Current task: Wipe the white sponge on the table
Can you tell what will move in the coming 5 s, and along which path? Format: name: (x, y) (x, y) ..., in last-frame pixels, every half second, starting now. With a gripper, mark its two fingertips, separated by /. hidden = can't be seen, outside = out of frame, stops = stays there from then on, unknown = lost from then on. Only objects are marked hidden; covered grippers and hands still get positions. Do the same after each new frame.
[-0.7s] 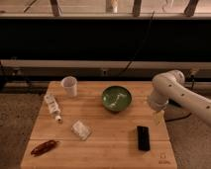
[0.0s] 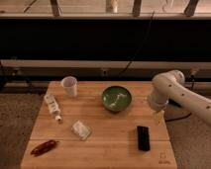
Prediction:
robot's right gripper: (155, 125)/(141, 106) (155, 125)/(141, 106) (154, 126)/(140, 107) (145, 127)/(129, 110) (137, 129)/(120, 113) (130, 130)/(111, 116) (121, 132)/(100, 121) (114, 133)/(93, 123) (109, 134)/(87, 126) (103, 132)/(81, 126) (99, 131)/(77, 126)

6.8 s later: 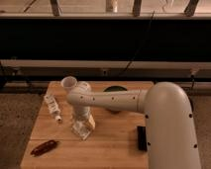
white sponge: (81, 130) (82, 130) (82, 130) (82, 130) (82, 130) (82, 131) (86, 131) (85, 130) (88, 129) (95, 128) (99, 130)
robot's right gripper: (92, 130)/(71, 127) (90, 132)/(69, 129) (85, 134)/(72, 132) (82, 134)/(76, 133) (90, 134)/(74, 131) (93, 134)/(71, 130) (92, 135)/(76, 131) (85, 132)/(82, 131) (88, 131)/(87, 130) (95, 130)/(94, 129) (99, 131)/(98, 130)

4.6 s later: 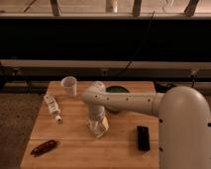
white sponge: (97, 128) (99, 130) (101, 133) (102, 138) (97, 140) (90, 140) (85, 138) (82, 137) (80, 133) (82, 131) (84, 130)
robot's right gripper: (97, 130)/(95, 129) (100, 131)/(98, 131) (102, 134)/(101, 133) (102, 138)/(101, 138) (97, 142)/(96, 141) (89, 142)/(88, 141) (84, 139)/(82, 139) (80, 138)/(79, 138) (78, 134)/(77, 134) (78, 133)/(77, 133) (80, 124)/(79, 124)

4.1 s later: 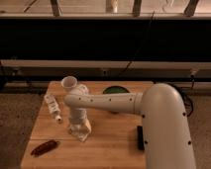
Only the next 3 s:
white sponge: (80, 132) (82, 131) (85, 130) (87, 129) (89, 128) (91, 127) (93, 127)
robot's right gripper: (78, 134)/(76, 134) (78, 131)/(77, 131) (80, 124)/(79, 124) (85, 126)/(84, 126) (91, 129)/(81, 128) (94, 129)/(87, 128) (93, 128)/(91, 128)

